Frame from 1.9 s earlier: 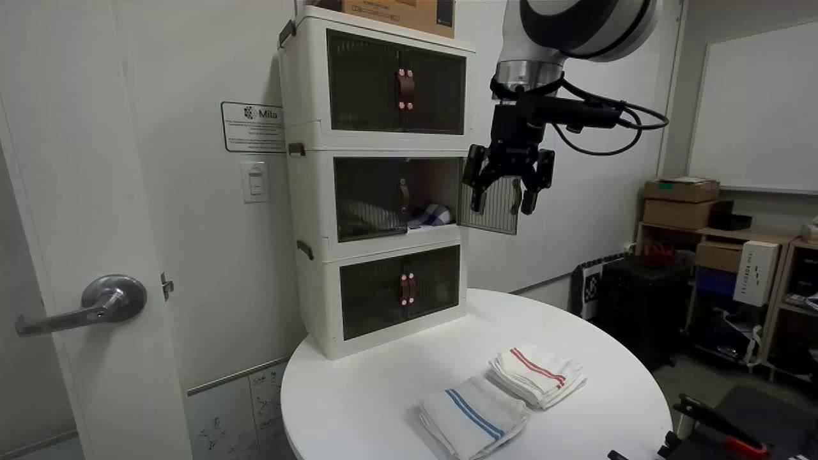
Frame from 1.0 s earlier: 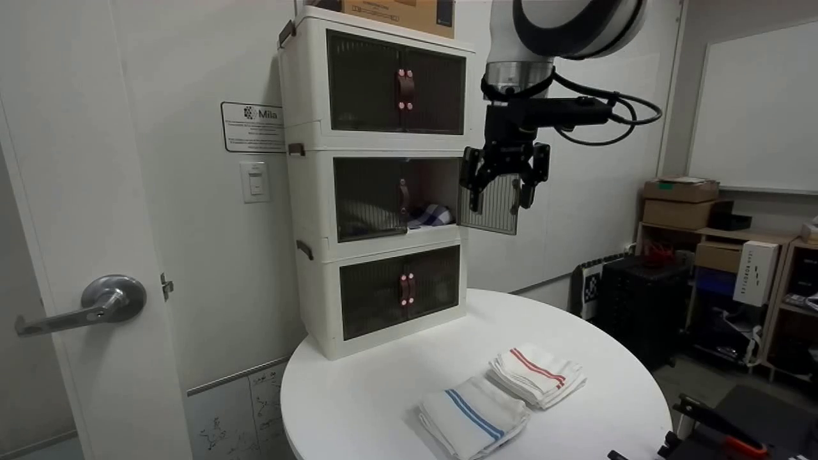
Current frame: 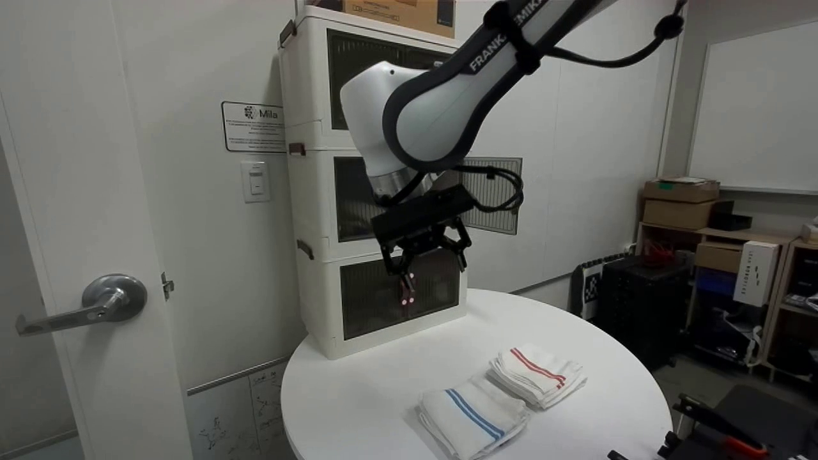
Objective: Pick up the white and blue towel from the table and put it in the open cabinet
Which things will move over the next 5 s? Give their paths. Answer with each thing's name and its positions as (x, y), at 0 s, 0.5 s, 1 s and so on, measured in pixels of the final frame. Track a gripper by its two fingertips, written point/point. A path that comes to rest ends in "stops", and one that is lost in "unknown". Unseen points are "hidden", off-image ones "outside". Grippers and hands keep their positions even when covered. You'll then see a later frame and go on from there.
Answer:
gripper: (459, 269)/(414, 286) (445, 293)/(404, 308) (439, 305)/(400, 322) (434, 304)/(396, 321) (431, 311)/(392, 330) (431, 312)/(391, 331) (442, 309)/(404, 331) (443, 309)/(405, 331) (443, 311)/(405, 334) (444, 352)/(406, 378) (450, 364)/(415, 389)

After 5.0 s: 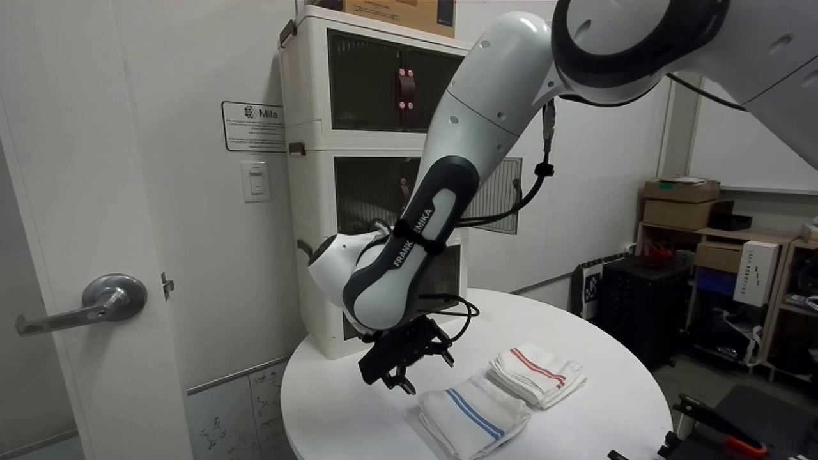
white towel with blue stripes: (473, 417) (473, 417) (473, 417) (473, 417) (479, 417) (475, 414) (464, 410) (451, 396) (444, 379) (434, 344) (437, 304)
gripper: (450, 364)/(415, 389) (451, 367)/(417, 392) (457, 372)/(424, 399) (459, 379)/(426, 406) (456, 393)/(432, 413) (448, 405)/(442, 410) (433, 392)/(427, 396) (422, 363)/(417, 366) (429, 342)/(423, 343) (428, 306)/(422, 306) (436, 272)/(431, 271)

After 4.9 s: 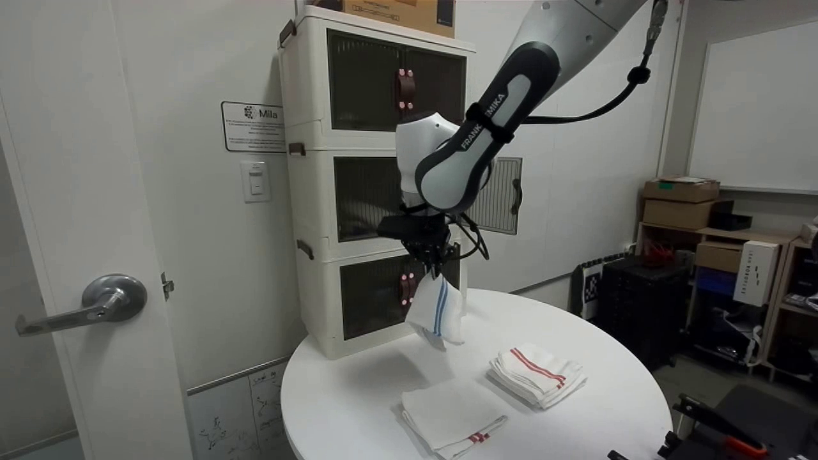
white towel with blue stripes: (436, 309) (448, 273) (461, 240) (457, 221) (452, 202) (448, 202) stops
gripper: (434, 277)/(429, 275) (448, 240)/(443, 238) (460, 210)/(456, 207) (455, 180)/(451, 177) (450, 173)/(446, 170) (438, 173)/(434, 171) (437, 172)/(433, 170) (436, 172)/(433, 169) (436, 175)/(433, 172) (439, 172)/(436, 169) (439, 167)/(437, 164)

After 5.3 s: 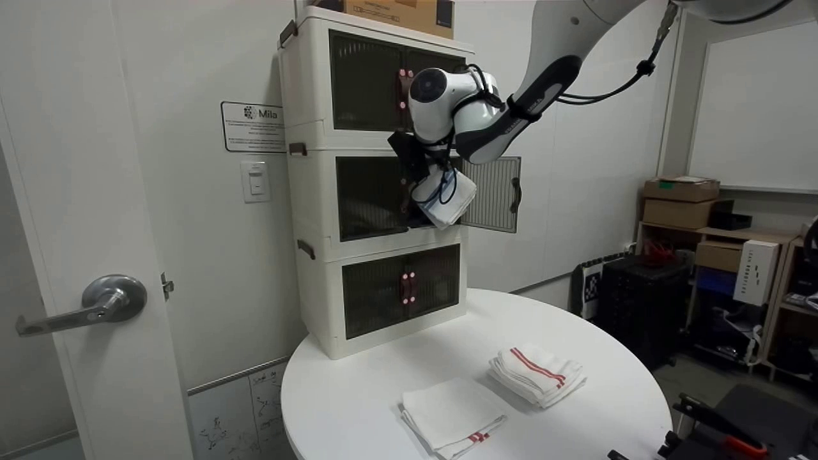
white towel with blue stripes: (444, 197) (441, 198) (438, 199) (436, 209) (432, 217) stops
gripper: (440, 166)/(437, 163) (438, 167)/(436, 163) (436, 168)/(434, 165) (429, 187)/(427, 183) (424, 192)/(422, 189) (426, 192)/(424, 189) (423, 194)/(421, 191) (425, 195)/(423, 192) (421, 200)/(420, 196) (423, 220)/(422, 217) (423, 222)/(422, 219)

